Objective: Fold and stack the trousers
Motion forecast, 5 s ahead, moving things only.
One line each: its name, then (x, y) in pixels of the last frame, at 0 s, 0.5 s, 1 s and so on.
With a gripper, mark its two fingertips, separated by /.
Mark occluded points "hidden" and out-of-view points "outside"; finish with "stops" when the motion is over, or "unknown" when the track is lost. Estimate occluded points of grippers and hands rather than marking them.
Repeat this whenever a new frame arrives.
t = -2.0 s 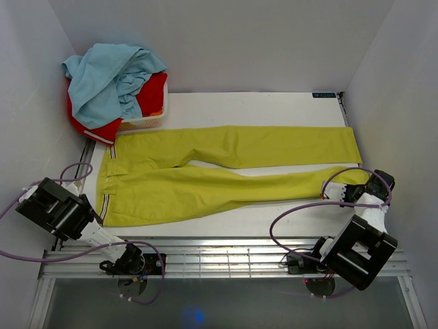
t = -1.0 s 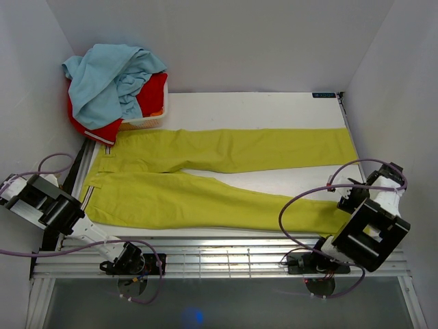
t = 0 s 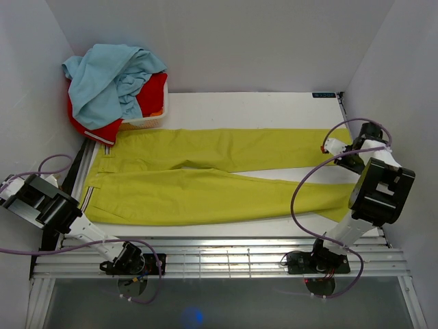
yellow trousers: (212, 178) (212, 178) (212, 178) (213, 178) (216, 180) (216, 180) (217, 180) (219, 183) stops
robot's left gripper: (79, 214)/(79, 214) (80, 215)/(80, 215) (80, 215)/(80, 215) (80, 215)/(80, 215) (80, 214)/(80, 214) (74, 211)/(86, 208) (104, 185)/(112, 186) (102, 210)/(110, 210) (103, 146)/(111, 147) (130, 149)/(137, 148) (114, 146)/(123, 141)
robot's right gripper: (354, 171)/(357, 166) (374, 190)/(379, 180) (343, 226)/(347, 215) (349, 226)/(349, 226) (373, 210)/(373, 210) (364, 211)/(371, 194) (329, 198)/(336, 190) (341, 202)/(347, 194) (331, 131)/(338, 124) (320, 149)/(326, 145) (323, 151)/(326, 147)

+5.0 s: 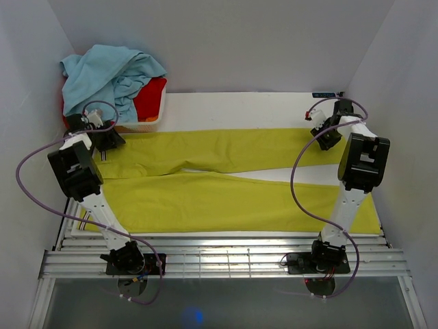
yellow trousers: (220, 184) (223, 188) (225, 191) stops
robot's left gripper: (115, 146)/(124, 142) (117, 149)/(125, 146) (123, 137)/(132, 134) (118, 143)/(128, 142) (89, 177)/(98, 182) (98, 195)/(106, 202) (96, 193)/(104, 200) (92, 195)/(99, 202) (74, 210)/(81, 219) (77, 209)/(84, 219) (77, 207)/(85, 217)
robot's right gripper: (322, 150)/(326, 147) (330, 164)/(334, 160) (335, 173)/(338, 169) (338, 164)/(345, 155) (357, 216)/(368, 204) (366, 245)/(377, 238) (366, 246)/(375, 238) (378, 237)/(378, 237) (381, 225)/(381, 225) (359, 239)/(367, 230) (361, 235)/(363, 232)

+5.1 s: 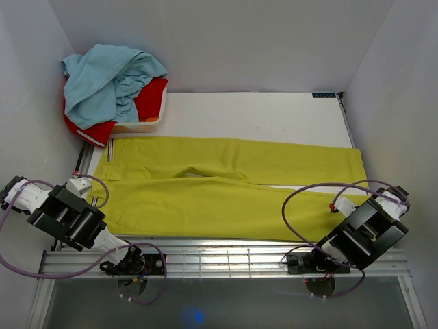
robot's left gripper: (77, 207)/(85, 217) (78, 207)/(85, 217) (77, 206)/(85, 217) (77, 206)/(85, 217) (77, 207)/(85, 217) (73, 207)/(81, 217) (73, 208)/(81, 217) (69, 217)/(76, 226) (84, 226)/(89, 232) (91, 224)/(99, 234) (96, 231)/(96, 231)
robot's right gripper: (361, 235)/(363, 231) (356, 212)/(357, 210) (364, 219)/(368, 206) (362, 225)/(366, 213) (369, 220)/(369, 220) (360, 222)/(366, 205) (358, 221)/(360, 217) (360, 218)/(360, 218) (360, 220)/(360, 220) stops

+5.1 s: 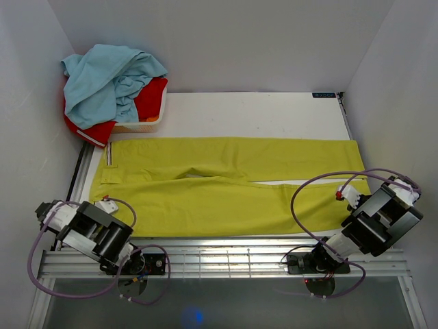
yellow trousers: (224, 188) (225, 176) (224, 161) (223, 158) (224, 155) (223, 158) (214, 161) stops
robot's left gripper: (95, 231)/(95, 231) (84, 211)/(84, 211) (69, 166)/(69, 166) (75, 145)/(75, 145) (72, 147)/(72, 147) (64, 158)/(64, 158) (75, 148)/(75, 148) (88, 136)/(88, 136) (96, 135)/(100, 137) (82, 132)/(102, 137) (103, 164)/(118, 162)
robot's right gripper: (359, 221)/(359, 221) (367, 199)/(367, 199) (367, 169)/(367, 169) (369, 143)/(369, 143) (384, 144)/(384, 144) (391, 157)/(391, 157) (371, 143)/(371, 143) (358, 134)/(358, 134) (340, 140)/(342, 135) (356, 131)/(365, 123) (337, 154)/(347, 154)

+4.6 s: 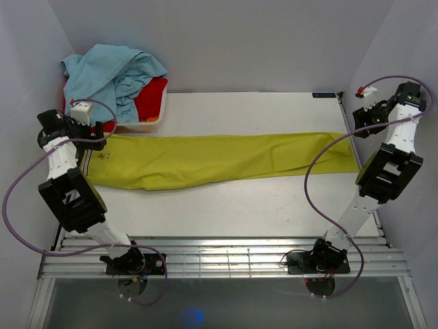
yellow trousers: (212, 160) (212, 160) (207, 176) (204, 181) (204, 182) (204, 182) (204, 182) (204, 181) (207, 179) (204, 181) (204, 181)
robot's left gripper: (86, 138)/(106, 142) (104, 166)/(118, 162) (92, 185)/(105, 181) (85, 192)/(99, 188) (86, 191)/(100, 187) (85, 191)/(100, 188) (86, 191)/(101, 188) (86, 191)/(101, 187) (86, 190)/(101, 187) (86, 189)/(101, 186) (86, 172)/(101, 170)
robot's right gripper: (355, 135)/(365, 129) (334, 156)/(343, 157) (337, 178)/(343, 177) (341, 158)/(353, 157) (328, 160)/(338, 159) (327, 165)/(337, 161) (329, 169)/(337, 164) (335, 172)/(335, 171) (348, 161)/(348, 161) (343, 183)/(348, 183) (342, 177)/(349, 177)

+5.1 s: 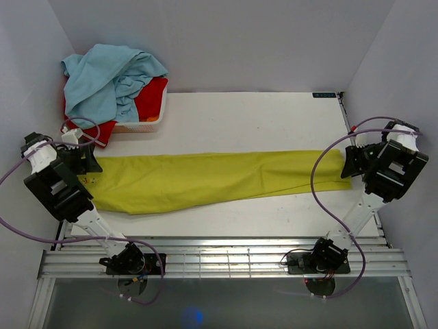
yellow trousers: (204, 181) (204, 181) (207, 180) (206, 181) (206, 182) (211, 181) (216, 180) (216, 180) (216, 179) (217, 176) (224, 168)
robot's left gripper: (87, 172)/(102, 170) (88, 178)/(103, 175) (83, 181)/(98, 179) (79, 168)/(95, 166) (91, 158)/(104, 163) (110, 161)/(116, 175) (123, 138)/(127, 153) (145, 148)/(147, 159) (147, 160)/(147, 160) (144, 147)/(144, 147) (143, 144)/(144, 146)
robot's right gripper: (341, 177)/(348, 177) (345, 179)/(345, 179) (355, 181)/(355, 181) (350, 186)/(360, 185) (315, 171)/(322, 167) (318, 174)/(327, 170) (321, 159)/(330, 154) (303, 150)/(312, 144) (302, 159)/(310, 155) (305, 165)/(313, 160) (304, 164)/(312, 160)

